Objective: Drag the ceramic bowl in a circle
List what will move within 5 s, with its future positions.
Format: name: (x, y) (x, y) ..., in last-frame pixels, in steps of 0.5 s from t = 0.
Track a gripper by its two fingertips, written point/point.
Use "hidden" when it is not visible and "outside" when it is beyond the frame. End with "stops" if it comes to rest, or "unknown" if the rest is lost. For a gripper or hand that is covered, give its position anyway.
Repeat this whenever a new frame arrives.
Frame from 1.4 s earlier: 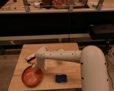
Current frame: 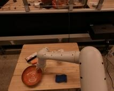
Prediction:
orange ceramic bowl: (32, 76) (33, 74) (34, 73) (35, 72) (36, 71) (37, 69) (38, 68) (39, 67) (38, 67) (37, 67) (36, 68)
robot's right gripper: (43, 72)/(35, 71) (43, 71)/(35, 70) (43, 72)/(35, 70) (42, 71)/(36, 70) (41, 66)/(40, 66) (44, 66)/(43, 65) (45, 66)/(44, 66) (46, 67)/(46, 67) (48, 70)/(47, 70) (44, 70)/(44, 70) (44, 69)/(43, 69)

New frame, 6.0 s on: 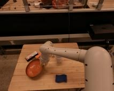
orange ceramic bowl: (34, 68) (36, 68) (37, 68) (38, 71) (37, 75) (32, 79) (29, 75) (31, 70) (36, 66) (38, 67) (38, 75)
robot's right gripper: (43, 66)/(42, 66) (45, 66)/(44, 66) (45, 66)/(45, 66) (49, 69)/(48, 69) (47, 73)/(46, 74) (41, 76)/(40, 76) (38, 72)/(37, 72) (38, 67)/(38, 67) (44, 64)/(44, 64) (47, 67)/(46, 67) (47, 73)/(46, 73)

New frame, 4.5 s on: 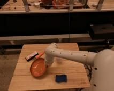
orange ceramic bowl: (38, 67) (38, 75) (32, 80) (27, 80) (28, 71) (33, 65) (39, 67) (37, 75) (30, 77) (24, 74) (28, 68)
robot's right gripper: (47, 67)/(46, 67) (47, 73)/(46, 73) (41, 76)/(40, 77) (36, 74)/(35, 74) (36, 66)/(35, 66) (41, 62)/(40, 62) (49, 64)/(48, 64) (47, 73)/(46, 73) (40, 75)/(39, 75) (33, 70)/(32, 70) (36, 64)/(35, 64)

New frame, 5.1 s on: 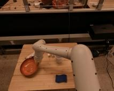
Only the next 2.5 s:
orange ceramic bowl: (29, 67) (40, 67) (40, 72) (36, 78) (33, 78) (32, 73)
robot's right gripper: (37, 64)/(37, 64) (48, 65)/(47, 65) (48, 70)/(48, 70) (46, 77)/(45, 77) (40, 76)/(39, 76) (40, 70)/(39, 70)

